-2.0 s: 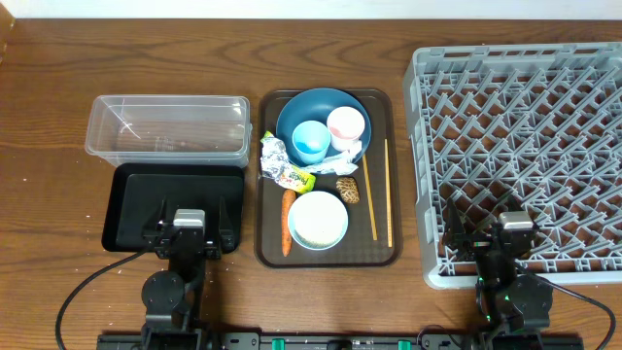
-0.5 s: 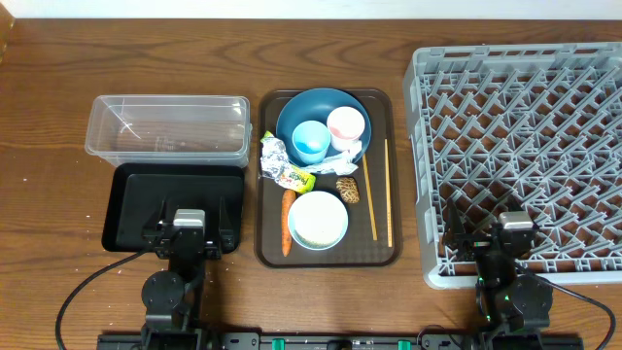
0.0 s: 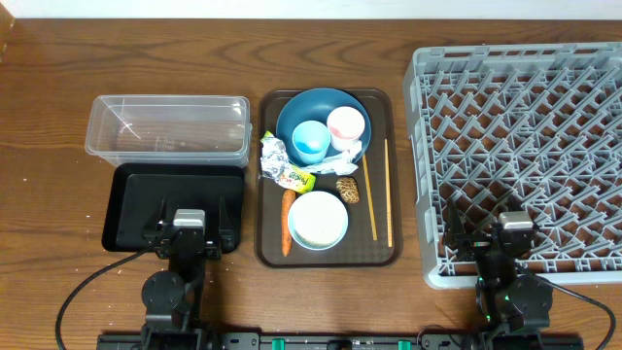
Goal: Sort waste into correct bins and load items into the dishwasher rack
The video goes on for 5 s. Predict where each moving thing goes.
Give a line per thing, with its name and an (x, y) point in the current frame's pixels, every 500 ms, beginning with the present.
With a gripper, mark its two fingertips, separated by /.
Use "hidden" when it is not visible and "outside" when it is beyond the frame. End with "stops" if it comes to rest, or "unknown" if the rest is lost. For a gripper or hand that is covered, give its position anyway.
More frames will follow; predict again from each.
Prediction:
crumpled white napkin: (336, 162) (336, 162) (336, 162) (336, 162) (336, 162) (336, 162) (336, 162) (336, 162) (336, 160) (259, 137) (230, 136)
robot's left gripper: (169, 198)/(222, 201) (169, 198)/(222, 201) (162, 174)/(221, 183) (212, 108)/(263, 128) (258, 125)/(301, 144) (301, 162)/(336, 184) (305, 167)/(333, 184) (312, 168)/(324, 175) (317, 169)/(317, 170) (249, 108)/(251, 108) (177, 95)/(178, 95)

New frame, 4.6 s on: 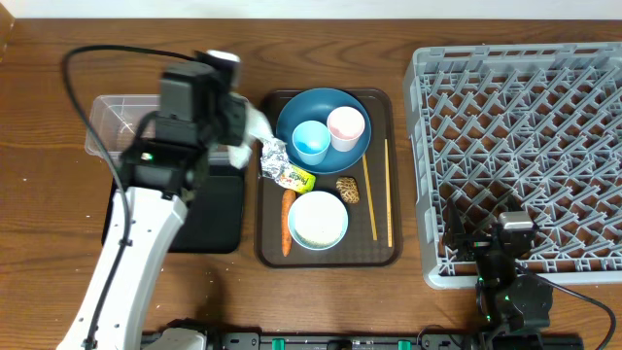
crumpled white napkin: (244, 132) (227, 138) (209, 143) (206, 144) stops
robot's left gripper: (226, 100)/(227, 100) (177, 100)/(178, 100) (166, 114)/(179, 113) (211, 115)/(256, 121) (264, 127)/(266, 127) (267, 131)/(268, 131) (265, 148)/(282, 148) (260, 148)/(288, 148) (262, 152)/(290, 151) (267, 149)/(288, 149) (273, 149)/(281, 148)

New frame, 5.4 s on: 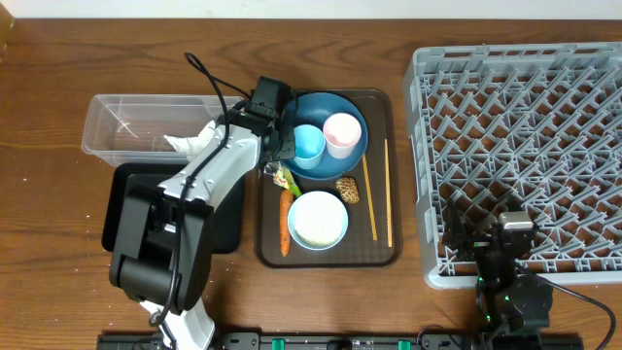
yellow and silver foil wrapper: (280, 170) (280, 170) (279, 170) (273, 169) (264, 157) (243, 143) (212, 136) (196, 132) stops
robot's left gripper: (276, 148)/(278, 148) (276, 148)/(278, 148) (276, 146)/(280, 146) (277, 143)/(278, 143) (271, 126)/(272, 126) (216, 92)/(217, 92) (171, 102)/(172, 102) (163, 108)/(184, 94) (175, 105)/(202, 95) (231, 169)/(254, 169) (254, 198)/(275, 200)

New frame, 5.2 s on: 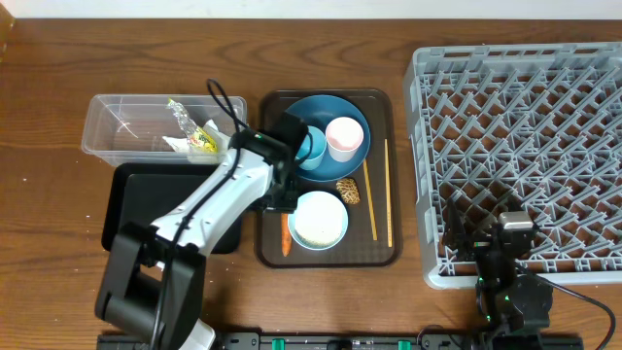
orange carrot: (287, 222) (287, 222) (287, 222) (287, 222) (281, 219) (272, 214) (263, 209) (200, 197) (186, 201) (189, 199) (193, 193)
light blue bowl of rice: (318, 221) (329, 224) (335, 226) stops
robot's left gripper: (264, 205)/(285, 208) (278, 214)/(300, 218) (284, 210)/(307, 215) (283, 210)/(305, 215) (285, 207)/(301, 211) (288, 207)/(297, 210) (259, 193)/(269, 192) (179, 183)/(187, 177) (167, 201)/(172, 193) (169, 205)/(178, 186) (161, 188)/(173, 167)

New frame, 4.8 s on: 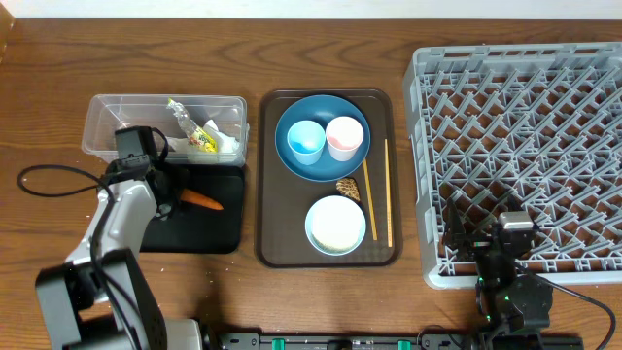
light blue bowl of rice: (335, 226) (335, 226) (335, 226) (335, 226) (335, 226) (335, 226) (335, 226) (340, 227) (350, 229) (356, 229) (356, 229)
robot's left gripper: (167, 200)/(178, 179) (158, 161)/(170, 144) (239, 136)/(241, 135) (318, 142)/(319, 142) (362, 154)/(363, 155) (366, 179)/(366, 180) (366, 191)/(366, 192) (354, 201)/(354, 202) (324, 189)/(324, 190) (323, 187)/(323, 188) (344, 211)/(345, 212)

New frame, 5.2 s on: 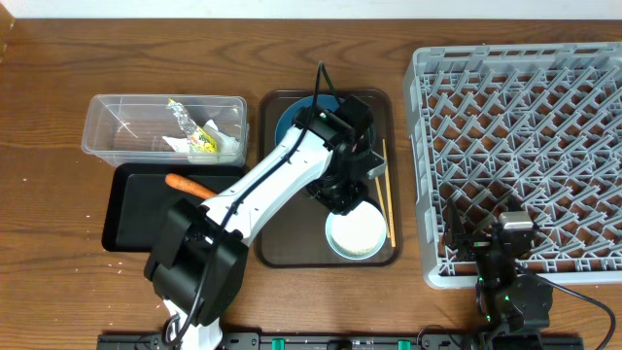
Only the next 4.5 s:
light blue bowl of rice: (356, 229) (356, 229) (349, 231) (325, 228) (318, 225) stops
robot's left gripper: (349, 214)/(350, 214) (342, 231)/(343, 232) (333, 236)/(333, 237) (306, 221)/(306, 221) (299, 187)/(303, 191) (333, 161)/(345, 170) (347, 186)/(359, 197) (340, 181)/(357, 189) (342, 183)/(355, 188) (336, 187)/(357, 207)

